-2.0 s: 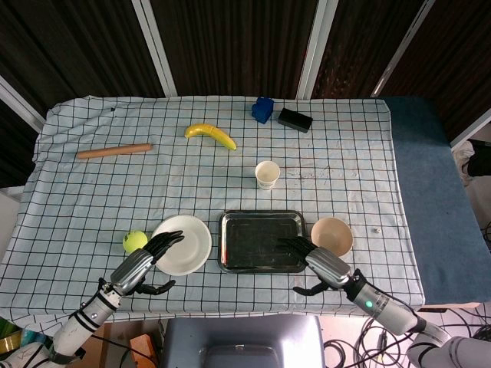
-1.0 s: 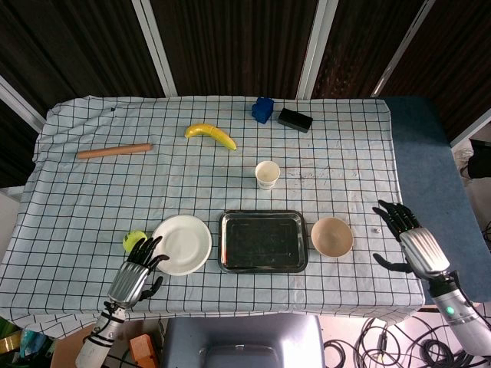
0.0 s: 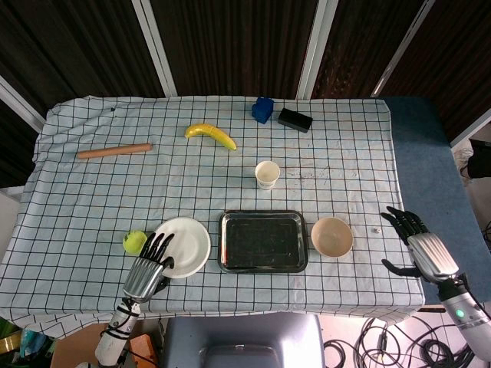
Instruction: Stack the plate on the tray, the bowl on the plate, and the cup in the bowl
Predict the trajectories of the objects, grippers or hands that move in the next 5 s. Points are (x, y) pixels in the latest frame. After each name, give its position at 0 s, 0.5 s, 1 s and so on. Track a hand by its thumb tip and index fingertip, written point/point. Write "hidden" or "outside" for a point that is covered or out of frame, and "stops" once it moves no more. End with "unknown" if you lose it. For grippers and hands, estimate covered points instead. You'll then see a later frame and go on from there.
white paper plate: (180, 248) (182, 246) (179, 243) (213, 238) (255, 238) (256, 238) (259, 239) (260, 247) (255, 245) (250, 244) (243, 242)
left robot hand: (169, 278)/(172, 267) (172, 275)/(172, 269) (169, 275)/(169, 269) (199, 270)/(199, 263) (236, 268)/(240, 261) (241, 266)/(245, 259) (242, 265)/(265, 232) (242, 269)/(263, 235) (233, 264)/(253, 227) (228, 256)/(247, 219) (225, 248)/(241, 211)
right robot hand: (382, 260)/(381, 214) (384, 261)/(382, 215) (384, 262)/(381, 215) (389, 258)/(390, 211) (403, 251)/(409, 202) (407, 251)/(413, 202) (406, 251)/(412, 203) (406, 252)/(412, 204) (403, 254)/(408, 206) stops

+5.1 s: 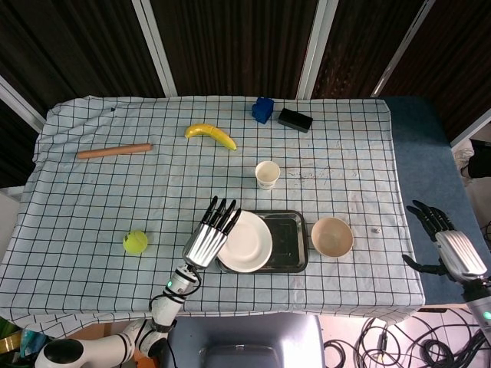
tan bowl: (332, 237) (332, 237) (332, 237) (332, 237) (332, 237) (332, 238) (335, 235) (311, 225) (264, 227) (248, 233) (250, 236)
left robot hand: (224, 247)/(240, 209) (220, 247)/(235, 211) (204, 245)/(218, 212) (109, 253)/(111, 215) (78, 261)/(73, 222) (78, 261)/(72, 224) (74, 262)/(68, 224) (68, 263)/(60, 225) (62, 265)/(51, 227) (59, 265)/(48, 228) (57, 266)/(45, 228)
right robot hand: (403, 256)/(407, 207) (404, 255)/(409, 207) (407, 256)/(412, 207) (376, 252)/(371, 207) (345, 270)/(330, 238) (338, 262)/(337, 255) (337, 256)/(336, 251) (314, 247)/(315, 243) (269, 249)/(268, 244) (256, 252)/(253, 247) (267, 249)/(253, 230)

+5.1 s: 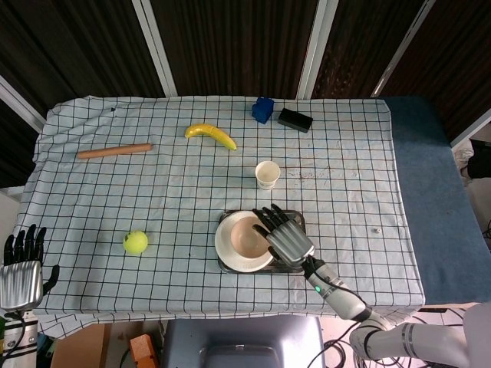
white paper cup: (267, 175) (267, 175) (267, 175) (268, 176) (269, 175) (255, 183) (249, 220) (249, 231) stops
left robot hand: (57, 266)/(44, 228) (53, 267)/(40, 228) (50, 265)/(37, 227) (48, 265)/(34, 227) (46, 265)/(32, 227) (46, 265)/(31, 227) (48, 265)/(35, 228) (48, 266)/(35, 228) (47, 268)/(34, 230) (50, 277)/(39, 238) (61, 289)/(56, 249)
right robot hand: (269, 248)/(253, 226) (295, 206)/(285, 178) (288, 191)/(281, 164) (277, 190)/(271, 170) (271, 189)/(267, 174) (257, 197)/(255, 189) (254, 232)/(253, 226) (256, 243)/(249, 233) (265, 246)/(251, 226) (318, 248)/(303, 213) (410, 267)/(413, 225)

